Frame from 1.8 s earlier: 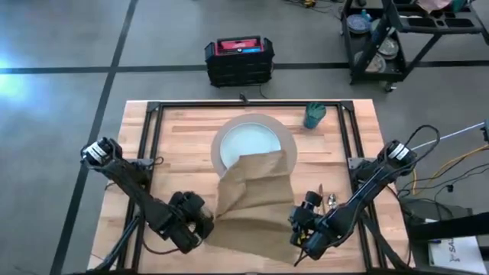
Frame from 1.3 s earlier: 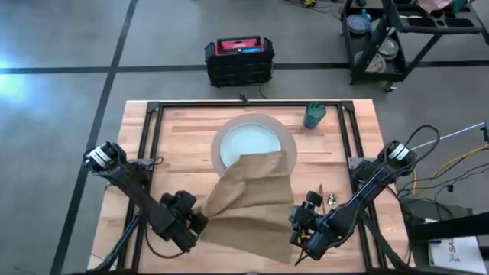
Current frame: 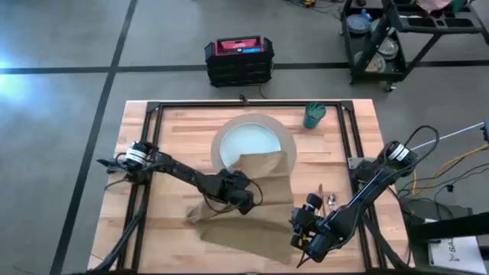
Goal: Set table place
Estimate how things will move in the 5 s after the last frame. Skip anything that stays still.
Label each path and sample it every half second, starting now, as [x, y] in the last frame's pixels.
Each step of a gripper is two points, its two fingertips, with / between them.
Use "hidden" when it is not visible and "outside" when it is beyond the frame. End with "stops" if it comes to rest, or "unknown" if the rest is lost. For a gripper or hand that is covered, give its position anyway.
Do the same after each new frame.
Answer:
brown cloth napkin: [251, 209] [251, 209] [251, 209] [251, 209] [251, 209] [249, 207] [246, 203] [243, 199] [242, 201] [245, 219] [250, 223]
left gripper: [229, 185]/[238, 193] [228, 180]/[238, 188] [227, 174]/[237, 182] [231, 171]/[236, 175] [232, 167]/[235, 169] [228, 162]/[231, 164] [221, 155]/[223, 157] [213, 147]/[215, 149] [202, 159]/[204, 161] [205, 194]/[206, 196] [212, 212]/[213, 215]
right gripper: [293, 224]/[293, 226] [294, 219]/[292, 227] [294, 214]/[291, 228] [288, 174]/[287, 188] [284, 151]/[284, 161] [284, 153]/[284, 156] [288, 153]/[288, 155] [291, 153]/[291, 155] [297, 160]/[297, 163] [300, 181]/[300, 183] [300, 202]/[300, 205]

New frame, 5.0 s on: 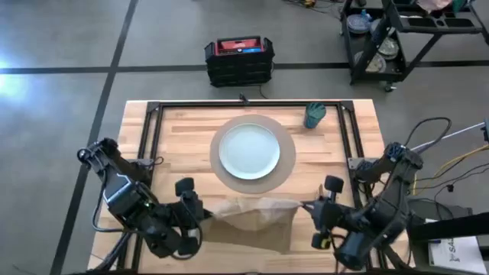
brown cloth napkin: [250, 223] [248, 235] [243, 238] [244, 235] [249, 221] [257, 217] [265, 214] [271, 212] stops
left gripper: [212, 212]/[213, 215] [200, 238]/[200, 241] [192, 241]/[192, 244] [193, 223]/[194, 225] [206, 205]/[207, 207] [211, 204]/[214, 210] [215, 203]/[221, 214] [222, 207]/[230, 220] [236, 219]/[243, 231] [242, 231]/[244, 235] [241, 231]/[243, 233]
right gripper: [300, 202]/[300, 205] [302, 202]/[302, 205] [305, 203]/[305, 205] [306, 201]/[306, 203] [305, 170]/[304, 173] [311, 177]/[310, 180] [317, 185]/[317, 187] [321, 192]/[320, 195] stops

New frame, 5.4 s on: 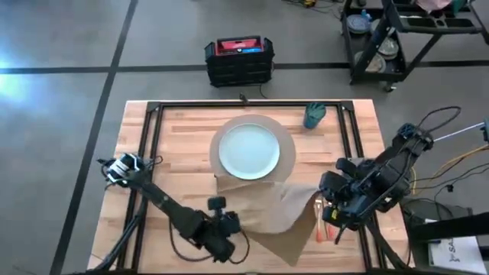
brown cloth napkin: [272, 215] [267, 228] [260, 233] [254, 237] [249, 240] [249, 230] [242, 213] [241, 207] [242, 211] stops
left gripper: [239, 227]/[241, 229] [223, 223]/[225, 225] [210, 224]/[211, 227] [196, 226]/[197, 229] [186, 223]/[187, 226] [184, 202]/[185, 205] [177, 178]/[177, 181] [178, 184]/[178, 186] [185, 202]/[186, 205] [193, 218]/[193, 221] [193, 226]/[193, 228]
right gripper: [319, 190]/[318, 192] [318, 215]/[318, 218] [318, 214]/[318, 217] [317, 214]/[317, 217] [314, 209]/[314, 212] [302, 187]/[302, 189] [306, 169]/[305, 171] [308, 167]/[307, 169] [300, 190]/[300, 192] [298, 208]/[297, 211] [294, 219]/[294, 221]

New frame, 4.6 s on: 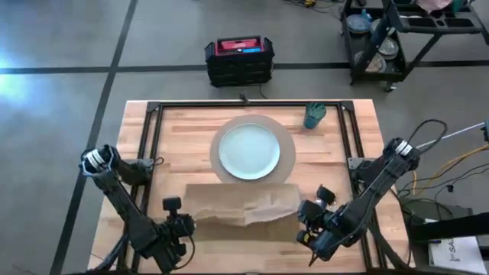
left gripper: [194, 222]/[195, 224] [192, 227]/[193, 229] [190, 232]/[191, 235] [189, 234]/[190, 238] [185, 226]/[192, 237] [186, 222]/[195, 229] [185, 225]/[195, 234] [183, 229]/[194, 238] [182, 232]/[194, 242] stops
right gripper: [297, 212]/[296, 214] [294, 221]/[293, 223] [290, 229]/[289, 232] [289, 232]/[288, 236] [285, 224]/[282, 235] [258, 200]/[257, 214] [244, 189]/[244, 203] [229, 178]/[230, 192] [215, 171]/[216, 184] [202, 175]/[203, 189] [201, 177]/[203, 188]

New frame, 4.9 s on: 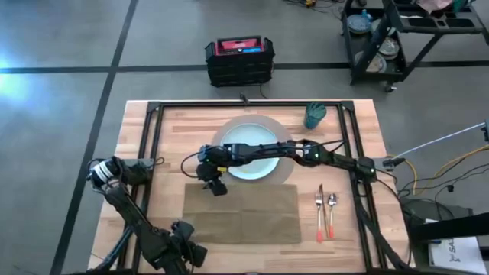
brown cloth napkin: [241, 214] [241, 214] [241, 214] [242, 213] [243, 213] [243, 213] [245, 214] [239, 216] [236, 211] [242, 195] [236, 181]
left gripper: [185, 235]/[196, 244] [185, 235]/[196, 244] [184, 233]/[196, 243] [184, 226]/[194, 234] [189, 223]/[198, 230] [190, 226]/[194, 229] [196, 229]/[199, 231] [188, 221]/[190, 222] [186, 213]/[188, 214] [192, 199]/[194, 201] [190, 174]/[191, 176]
right gripper: [201, 176]/[203, 189] [203, 180]/[205, 187] [206, 183]/[206, 185] [210, 180]/[210, 182] [211, 180]/[212, 182] [212, 181]/[212, 183] [212, 181]/[212, 183] [210, 179]/[211, 181] [210, 168]/[211, 170] [225, 151]/[226, 155] [258, 135]/[258, 147]

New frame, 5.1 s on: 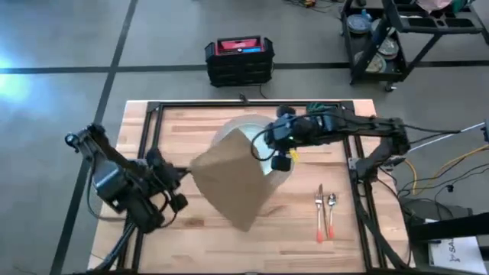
brown cloth napkin: [235, 179] [217, 192] [220, 205] [222, 216] [222, 217] [221, 215] [221, 213] [221, 211] [223, 206] [227, 200] [229, 193]
left gripper: [189, 169]/[190, 171] [200, 166]/[202, 168] [216, 214]/[218, 216] [221, 247]/[222, 250] [216, 247]/[218, 250] [212, 244]/[214, 247] [212, 243]/[213, 245] [212, 237]/[213, 240] [211, 228]/[212, 231] [209, 216]/[210, 219] [202, 201]/[203, 203]
right gripper: [265, 131]/[265, 145] [261, 156]/[260, 160] [273, 176]/[273, 180] [258, 199]/[258, 212] [240, 199]/[242, 212] [237, 200]/[238, 212] [237, 203]/[238, 207] [239, 199]/[240, 201] [244, 191]/[244, 193] [250, 181]/[250, 183] [255, 165]/[255, 167]

